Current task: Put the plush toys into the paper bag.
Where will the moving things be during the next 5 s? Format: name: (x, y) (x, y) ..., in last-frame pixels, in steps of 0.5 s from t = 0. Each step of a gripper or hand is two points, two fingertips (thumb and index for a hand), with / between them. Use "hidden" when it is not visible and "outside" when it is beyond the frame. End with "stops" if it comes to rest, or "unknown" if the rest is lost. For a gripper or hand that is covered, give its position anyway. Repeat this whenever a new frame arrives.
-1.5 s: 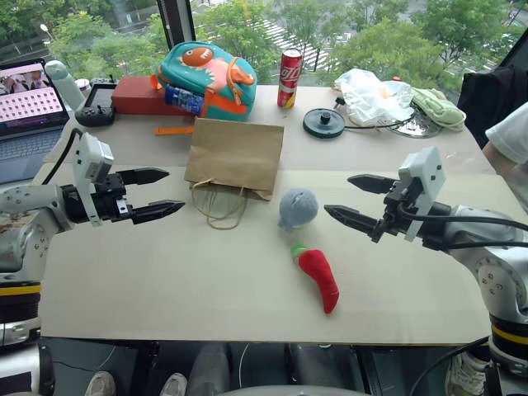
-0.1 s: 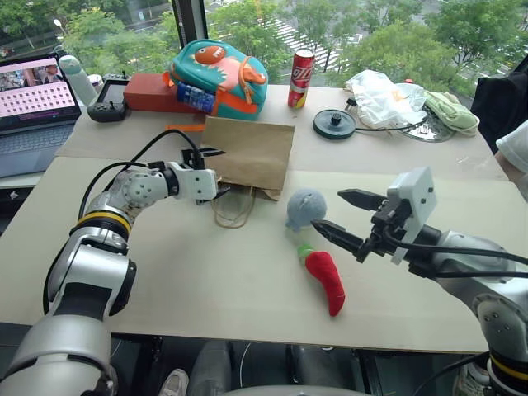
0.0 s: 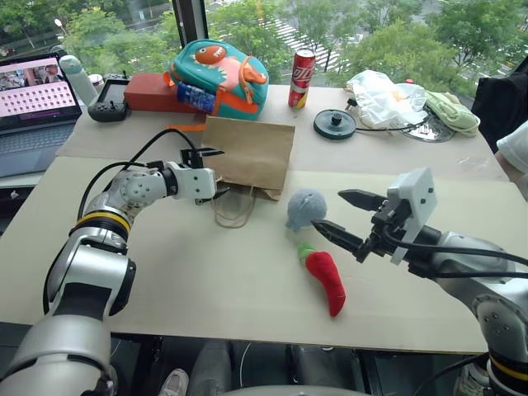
brown paper bag: (246, 158) (245, 165) (243, 172) (240, 179) (234, 178) (239, 175) (237, 173) (235, 172) (236, 170) stops
blue-grey round plush toy: (306, 209) (304, 210) (302, 211) (303, 211) (303, 209) (305, 204) (302, 202) (302, 202) (304, 200) (305, 198) (308, 192)
clear plastic bottle with red cap: (403, 100) (401, 100) (398, 99) (396, 99) (396, 99) (395, 99) (393, 97) (393, 97) hidden hidden hidden
left gripper: (224, 152)/(229, 188) (226, 169)/(229, 193) (228, 186)/(229, 198) (227, 196)/(227, 200) (214, 186)/(214, 190) (223, 171)/(223, 176) (217, 150)/(217, 154) (215, 138)/(215, 142) (215, 140)/(215, 144) stops
right gripper: (337, 193)/(310, 221) (322, 198)/(294, 225) (306, 203)/(278, 229) (288, 209)/(263, 232) (275, 208)/(261, 218) (256, 211)/(253, 215) (249, 217)/(246, 220) (252, 214)/(247, 219) (272, 205)/(263, 214) (293, 196)/(279, 210) (309, 187)/(295, 201)
hand on the right: outside outside outside outside outside outside (501, 77)/(492, 68) (399, 80)/(394, 67) outside outside outside

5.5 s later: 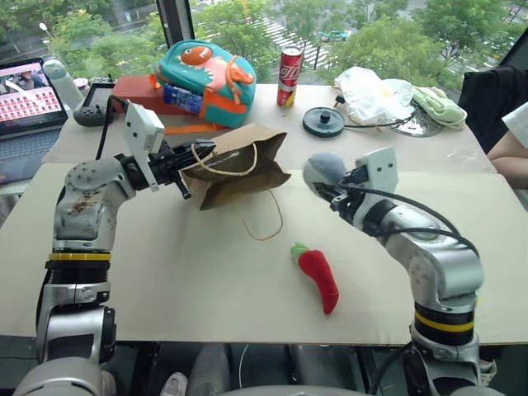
blue-grey round plush toy: (325, 173) (261, 184) (257, 163) (239, 163) stops
red chili plush toy: (318, 276) (318, 276) (318, 276) (318, 276) (318, 276) (319, 275) (307, 238) (257, 189) (233, 178) (227, 182) (226, 182)
left gripper: (215, 143)/(215, 147) (219, 139)/(219, 143) (220, 140)/(220, 144) (221, 140)/(221, 144) (222, 141)/(222, 145) (222, 143)/(222, 147) (223, 139)/(223, 144) (224, 139)/(224, 143) stops
right gripper: (334, 172)/(314, 185) (273, 179)/(255, 197) (263, 154)/(250, 172) (261, 139)/(245, 160) (327, 223)/(304, 246) (324, 262)/(311, 279) (313, 229)/(303, 239) (258, 176)/(252, 188) (239, 161)/(233, 177) (251, 166)/(239, 188) (253, 189)/(245, 203)

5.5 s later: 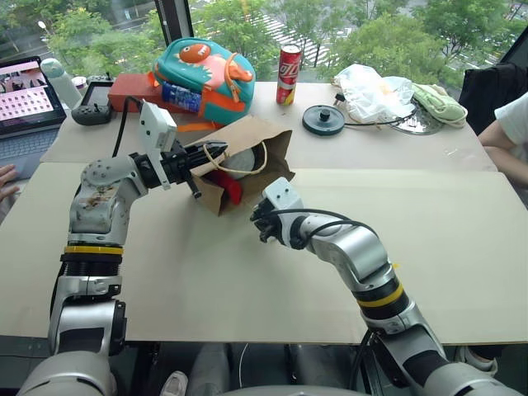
brown paper bag: (243, 163) (243, 163) (256, 167) (264, 176) (263, 179) stops
blue-grey round plush toy: (238, 162) (238, 162) (255, 167) (265, 179) (266, 183) (266, 183) (268, 184) (268, 184) hidden hidden hidden
red chili plush toy: (226, 183) (226, 181) (248, 179) (259, 189) (257, 191) (259, 192) (261, 192) (261, 192) hidden hidden hidden
clear plastic bottle with red cap: hidden hidden (490, 26) (433, 57) (394, 94) stops
left gripper: (228, 144)/(228, 148) (228, 144)/(228, 148) (251, 133)/(252, 137) (246, 143)/(251, 150) (235, 146)/(247, 156) (209, 143)/(226, 159) (206, 180)/(223, 200) (217, 184)/(235, 208) (228, 188)/(248, 215) (225, 189)/(244, 208) (236, 192)/(241, 198)
right gripper: (255, 212)/(251, 219) (255, 208)/(252, 213) (275, 175)/(272, 178) (286, 164)/(272, 173) (297, 157)/(266, 175) (319, 146)/(292, 178) (286, 210)/(281, 220) (267, 192)/(266, 195) (251, 177)/(249, 181) (249, 173)/(248, 176) (249, 173)/(248, 176)
hand on the right: outside outside outside (444, 35)/(444, 28) (405, 79)/(394, 73) (498, 68)/(488, 63) outside outside outside outside outside

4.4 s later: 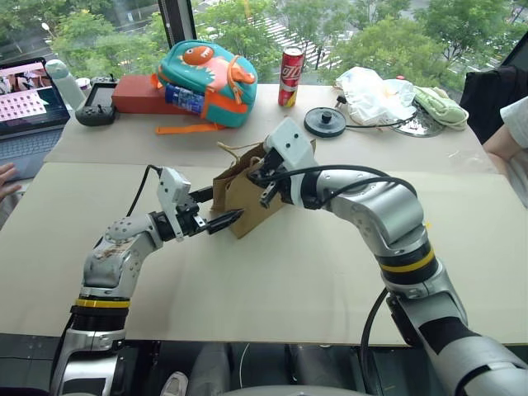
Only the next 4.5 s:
brown paper bag: (263, 181) (264, 181) (265, 181) (264, 179) (263, 196) (261, 231) (260, 237) stops
left gripper: (223, 188)/(244, 210) (234, 192)/(241, 200) (240, 191)/(242, 194) (235, 186)/(236, 189) (225, 193)/(226, 197) (223, 227)/(224, 231) (216, 217)/(223, 243) (209, 204)/(221, 247) (183, 184)/(184, 222) (172, 174)/(170, 210)
right gripper: (249, 173)/(248, 177) (249, 173)/(248, 176) (252, 180)/(250, 184) (286, 205)/(285, 208) (333, 208)/(332, 211) (347, 208)/(347, 211) (344, 212)/(344, 215) (341, 216)/(341, 219) (343, 217)/(343, 219) (341, 213)/(341, 216)

